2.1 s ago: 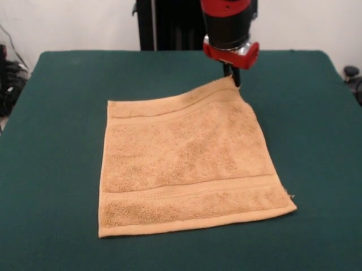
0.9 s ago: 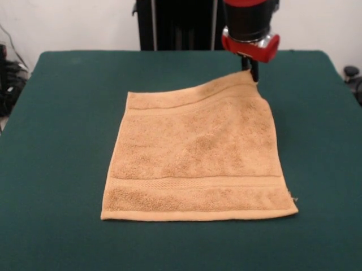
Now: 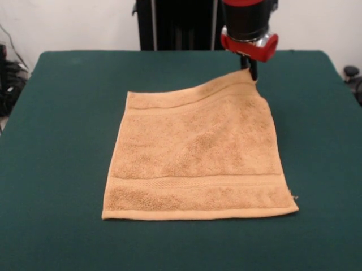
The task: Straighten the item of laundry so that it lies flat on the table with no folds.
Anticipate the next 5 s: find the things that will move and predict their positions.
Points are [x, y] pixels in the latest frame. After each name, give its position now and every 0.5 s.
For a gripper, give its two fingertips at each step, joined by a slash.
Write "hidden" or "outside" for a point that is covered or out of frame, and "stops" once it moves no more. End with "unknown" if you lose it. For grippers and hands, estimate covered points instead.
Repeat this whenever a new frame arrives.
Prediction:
orange towel: [199, 150] [199, 150] [197, 152] [197, 154] [197, 154] [197, 154] [196, 154] stops
gripper: [250, 77]/[250, 77] [250, 77]/[250, 77] [256, 81]/[242, 75] [258, 81]/[242, 75] [258, 82]/[242, 75] [237, 105]/[221, 97] [224, 119]/[208, 110] [223, 120]/[207, 111] [220, 120]/[204, 111] [213, 122]/[195, 113] [205, 121]/[187, 112]

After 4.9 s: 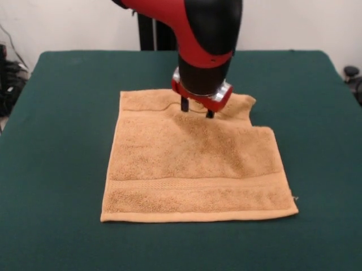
orange towel: [193, 155] [192, 156] [190, 158] [190, 158] [191, 159] [192, 159] [192, 159] [193, 159] [193, 159] [196, 160] [204, 162]
gripper: [206, 122]/[188, 113] [198, 120]/[180, 111] [190, 140]/[173, 130] [191, 141]/[174, 131] [193, 140]/[175, 131] [196, 137]/[179, 128] [196, 142]/[180, 132] [196, 142]/[180, 133] [196, 142]/[180, 133] [199, 142]/[184, 132] [214, 142]/[198, 133]

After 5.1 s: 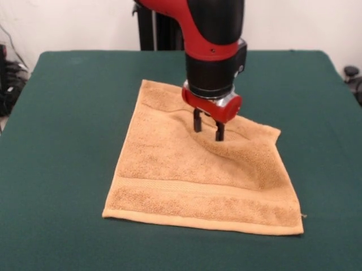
orange towel: [205, 163] [210, 163] [212, 163] [211, 163] [211, 163] [211, 163] [211, 163] [210, 163] [211, 163] [211, 162] [214, 161]
gripper: [216, 142]/[201, 133] [235, 143]/[220, 134] [239, 141]/[224, 132] [257, 126]/[242, 117] [252, 113]/[238, 104] [238, 120]/[223, 112] [236, 123]/[220, 114] [235, 123]/[220, 114] [229, 123]/[219, 113] [234, 121]/[224, 111] [235, 116]/[235, 116]

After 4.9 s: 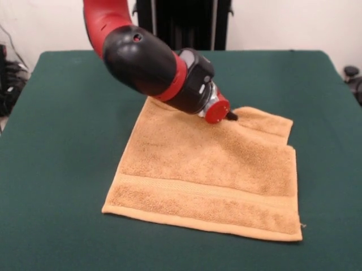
orange towel: [213, 161] [218, 160] [224, 156] [222, 142] [221, 138] [221, 139] [221, 139] [219, 140] [214, 143] [208, 150] [206, 155]
gripper: [233, 116]/[232, 115] [242, 114]/[242, 114] [252, 111]/[252, 111] [244, 92]/[244, 92] [238, 87]/[238, 87] [242, 92]/[232, 83] [241, 92]/[232, 83] [239, 97]/[226, 89] [226, 105]/[210, 98] [196, 125]/[179, 117] [203, 130]/[193, 120]

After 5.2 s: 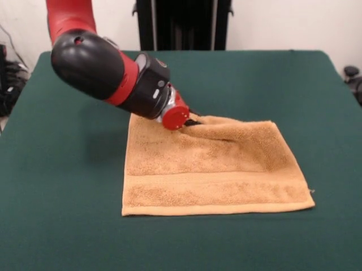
orange towel: [206, 155] [209, 157] [209, 157] [209, 157] [209, 157] [209, 157] [209, 157] [209, 157] [208, 157] [173, 170] [125, 179]
gripper: [206, 129]/[199, 118] [222, 128]/[215, 118] [248, 120]/[240, 110] [264, 116]/[256, 106] [269, 116]/[262, 106] [274, 117]/[261, 107] [265, 122]/[249, 112] [261, 124]/[245, 113] [247, 128]/[231, 116] [177, 149]/[162, 135] [117, 156]/[105, 144]

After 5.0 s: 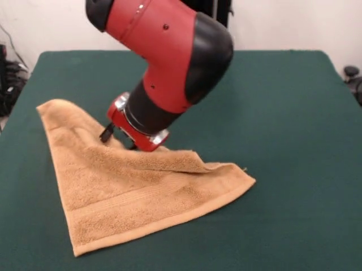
orange towel: [126, 178] [121, 180] [121, 180] [137, 176] [147, 173] [158, 164] [165, 149] [159, 141] stops
gripper: [115, 154]/[106, 145] [103, 152]/[103, 152] [110, 153]/[110, 153] [138, 137]/[138, 137] [163, 132]/[163, 132] [185, 113]/[185, 113] [181, 73]/[181, 73] [162, 84]/[152, 75] [161, 87]/[149, 76] [158, 103]/[145, 92] [163, 118]/[149, 104]

